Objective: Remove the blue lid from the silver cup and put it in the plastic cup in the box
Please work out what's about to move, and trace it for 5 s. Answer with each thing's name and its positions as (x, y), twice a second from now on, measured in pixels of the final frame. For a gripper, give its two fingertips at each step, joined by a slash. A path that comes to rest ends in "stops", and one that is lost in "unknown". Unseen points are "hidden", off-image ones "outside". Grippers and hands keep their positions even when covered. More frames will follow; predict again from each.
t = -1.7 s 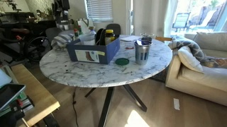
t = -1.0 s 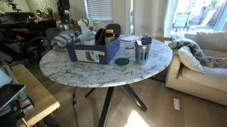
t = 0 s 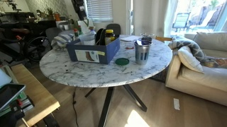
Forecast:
gripper: (84, 17)/(82, 21) (107, 18)/(100, 23) (110, 21)/(102, 25) (122, 34)/(110, 41) (139, 31)/(125, 42) (144, 27)/(131, 36) (142, 34)/(129, 40) (143, 34)/(130, 38) (143, 35)/(130, 39) (142, 37)/(131, 39) (142, 38)/(134, 40)

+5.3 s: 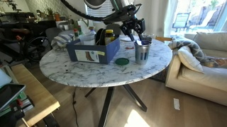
gripper: (141, 40)/(133, 41) (141, 42)/(134, 42) (143, 39)/(135, 40) (140, 41)/(137, 41) (140, 40)/(139, 40) (147, 38)/(139, 38) (153, 40)/(153, 40) (150, 38)/(150, 38) (147, 49)/(146, 49) (149, 50)/(148, 50) (155, 39)/(155, 39)

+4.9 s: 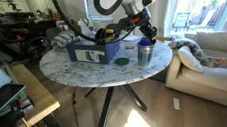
gripper: (154, 43)/(154, 43) (153, 28)/(153, 28) (139, 8)/(137, 8) (141, 23)/(127, 26) (161, 30)/(137, 42) (161, 34)/(143, 41) (154, 31)/(139, 32) (153, 27)/(138, 29) (157, 26)/(141, 30) (145, 21)/(129, 23) (141, 30)/(123, 31)

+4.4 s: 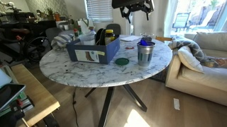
blue lid: (145, 44) (145, 44) (145, 44) (145, 44) (145, 44) (147, 42) (148, 34) (136, 2) (114, 6) (93, 11) (93, 17)
gripper: (147, 20)/(131, 23) (141, 30)/(123, 31) (145, 30)/(126, 32) (151, 32)/(132, 36) (152, 36)/(140, 40) (147, 40)/(145, 41) (153, 29)/(151, 29) outside outside (96, 7)/(95, 7) (93, 17)/(91, 16)

